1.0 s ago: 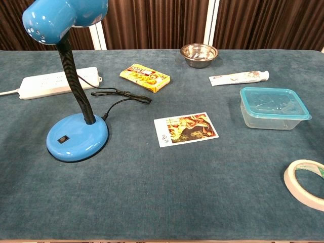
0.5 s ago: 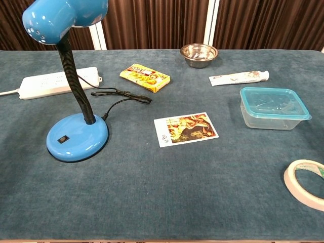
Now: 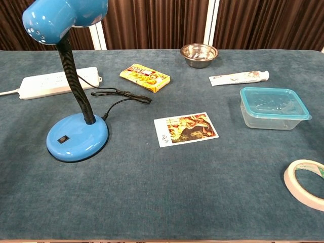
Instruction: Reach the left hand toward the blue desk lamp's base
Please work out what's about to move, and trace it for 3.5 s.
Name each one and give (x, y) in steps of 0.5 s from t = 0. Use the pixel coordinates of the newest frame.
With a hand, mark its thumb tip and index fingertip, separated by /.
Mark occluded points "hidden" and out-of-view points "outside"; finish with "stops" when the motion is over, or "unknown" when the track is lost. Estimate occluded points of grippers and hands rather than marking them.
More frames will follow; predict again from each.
left hand: outside outside (3, 128)/(27, 88) (21, 157)/(53, 124) (30, 161)/(60, 131) (35, 168)/(66, 138) (37, 169)/(67, 139) (13, 129)/(36, 87)

